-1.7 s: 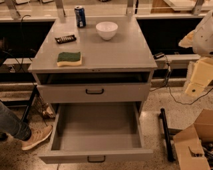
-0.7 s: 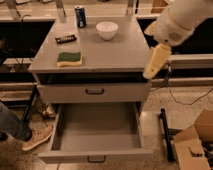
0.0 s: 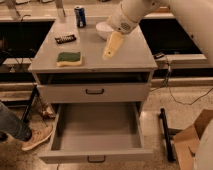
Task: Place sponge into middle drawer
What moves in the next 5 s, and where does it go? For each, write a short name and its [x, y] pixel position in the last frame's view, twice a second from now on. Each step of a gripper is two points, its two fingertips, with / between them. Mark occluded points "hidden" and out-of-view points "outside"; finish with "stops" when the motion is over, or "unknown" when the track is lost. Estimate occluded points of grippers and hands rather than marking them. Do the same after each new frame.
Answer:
green and yellow sponge: [70, 59] [70, 59] [70, 59] [70, 59] [70, 59] [70, 59] [70, 60] [73, 57] [76, 57] [79, 61] [82, 65]
robot gripper: [105, 59]/[107, 23] [101, 59]/[102, 24] [90, 61]/[91, 27] [79, 64]/[80, 31] [73, 66]/[74, 35] [67, 69]/[68, 39] [65, 69]/[67, 47] [68, 64]/[69, 51] [71, 64]/[72, 50] [73, 68]/[75, 54] [75, 72]/[78, 58]

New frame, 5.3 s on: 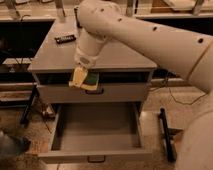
green and yellow sponge: [84, 81] [83, 94] [84, 102] [86, 110] [89, 124] [87, 125] [84, 127] [82, 129] stops
robot gripper: [76, 87]/[80, 74] [75, 99]/[80, 87] [76, 106]/[81, 94] [78, 114]/[83, 102] [81, 126]/[87, 117] [79, 128]/[85, 119] [77, 130]/[83, 121] [75, 132]/[82, 121] [72, 136]/[86, 119] [79, 128]/[93, 109] [85, 119]/[100, 100]

